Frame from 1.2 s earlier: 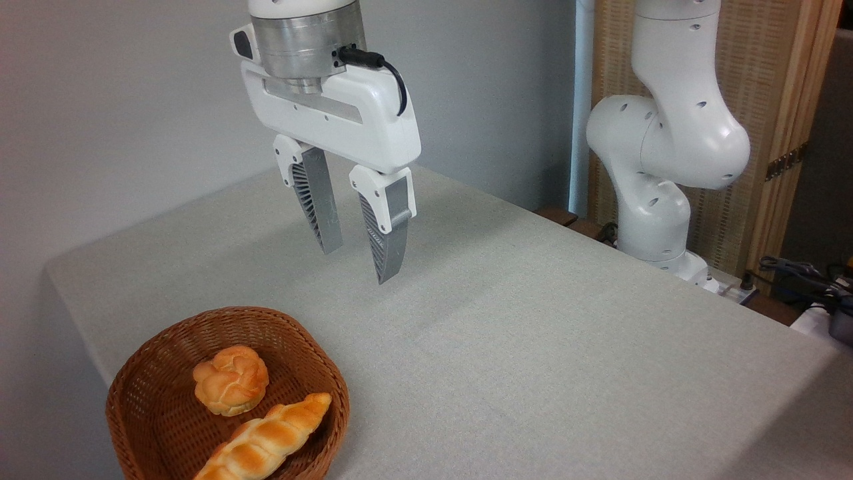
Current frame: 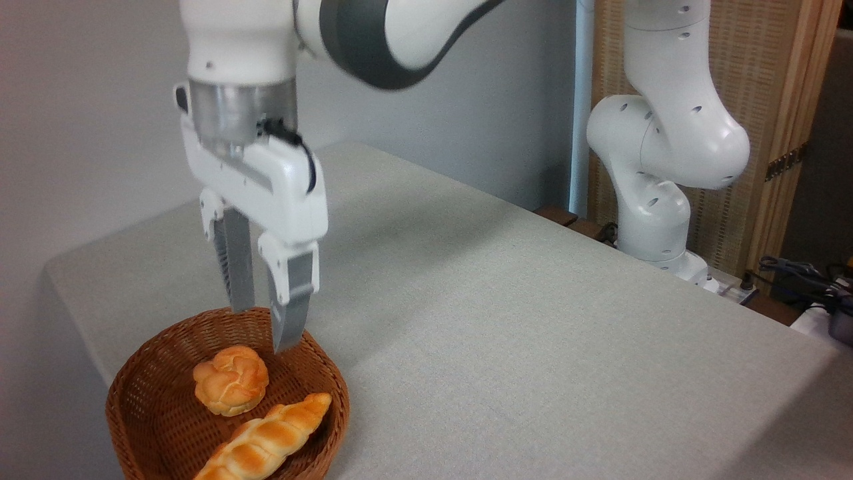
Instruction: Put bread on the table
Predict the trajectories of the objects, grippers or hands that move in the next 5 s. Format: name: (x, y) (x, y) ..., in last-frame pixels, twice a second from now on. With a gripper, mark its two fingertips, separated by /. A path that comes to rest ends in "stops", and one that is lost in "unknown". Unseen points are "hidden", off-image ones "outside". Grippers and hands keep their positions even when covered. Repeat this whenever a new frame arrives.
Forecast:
long braided bread loaf: (263, 441) (262, 442) (252, 437) (258, 441) (273, 405) (289, 359) (309, 316) (339, 289) (357, 275) stops
robot gripper: (243, 311)/(285, 349) (244, 420)/(285, 459) (243, 434)/(281, 473) (249, 445)/(272, 467) (262, 405)/(282, 421) (276, 350)/(296, 365) (295, 302)/(314, 315) (328, 281)/(343, 292) (348, 269)/(363, 280) (349, 270)/(381, 299) (332, 238)/(373, 272)

